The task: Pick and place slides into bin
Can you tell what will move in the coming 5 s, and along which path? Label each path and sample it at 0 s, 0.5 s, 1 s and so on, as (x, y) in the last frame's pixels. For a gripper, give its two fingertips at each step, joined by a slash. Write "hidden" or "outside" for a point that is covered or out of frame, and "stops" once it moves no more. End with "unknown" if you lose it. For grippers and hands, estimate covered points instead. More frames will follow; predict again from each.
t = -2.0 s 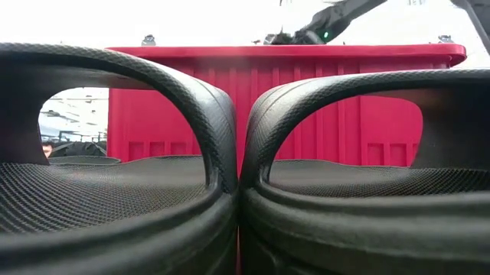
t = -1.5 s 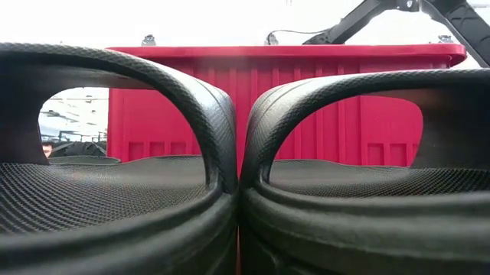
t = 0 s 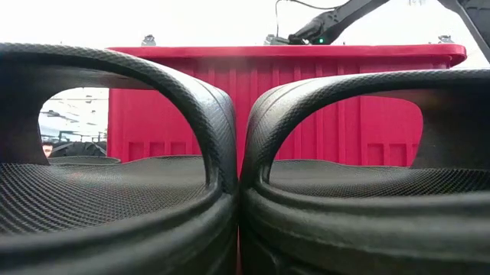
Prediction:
black slide sandal: (372, 182) (372, 182) (372, 182) (372, 182) (372, 182) (372, 182) (372, 182) (372, 182) (372, 182) (372, 164) (311, 63)
robot's left gripper: outside outside outside outside outside outside outside (280, 60)/outside (286, 122)/(301, 25) (316, 90)/(318, 46) outside
robot's right gripper: (261, 121)/(261, 123) (259, 1)/(258, 2) outside outside outside outside outside outside outside outside outside

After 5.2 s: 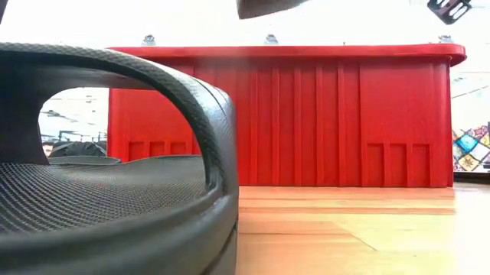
black slide sandal: (269, 3) (242, 21) (215, 39) hidden hidden hidden hidden hidden hidden hidden hidden
robot's left gripper: outside outside (205, 30)/(205, 30) (218, 69)/(218, 69) (205, 109)/(205, 109) (211, 130)/(211, 130) (209, 139)/(209, 138) (225, 117)/(224, 111) outside outside outside
robot's right gripper: outside outside (418, 0)/(418, 0) outside outside outside outside outside outside outside outside

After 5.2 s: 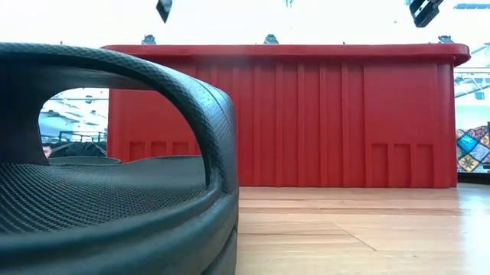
robot's left gripper: outside (146, 6)/(146, 6) outside outside outside outside outside outside outside outside outside

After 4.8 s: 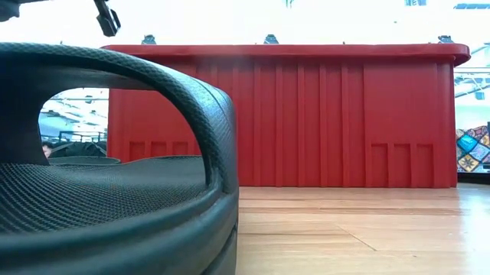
black slide sandal: (113, 170) (113, 170) (113, 170) (113, 170) (113, 170) (113, 170) (113, 170) (116, 145) (140, 45) hidden hidden
robot's left gripper: outside outside outside outside (97, 23)/outside (100, 51)/outside (82, 127)/(23, 61) (47, 1)/outside outside outside outside

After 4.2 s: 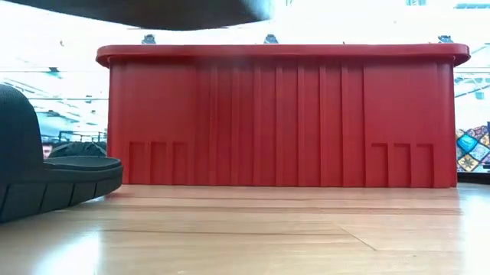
black slide sandal: (149, 5) hidden hidden hidden hidden hidden hidden hidden (312, 44) hidden hidden
robot's right gripper: outside outside outside outside outside outside outside outside (313, 28)/(313, 28) (344, 69)/(344, 69) (340, 88)/(341, 88)

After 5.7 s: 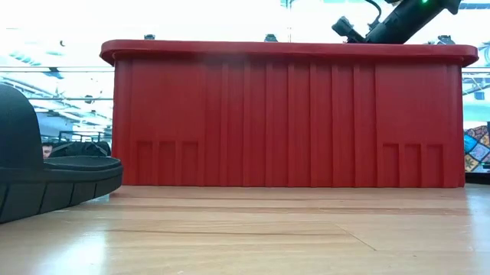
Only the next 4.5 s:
robot's right gripper: (328, 82)/(337, 92) (323, 88)/(340, 106) (321, 88)/(338, 106) (301, 0)/(303, 27) outside/(327, 2) (334, 59)/(333, 62) (337, 75)/(334, 91) (341, 90)/(337, 106) (346, 113)/(345, 128) (345, 132)/(344, 142)

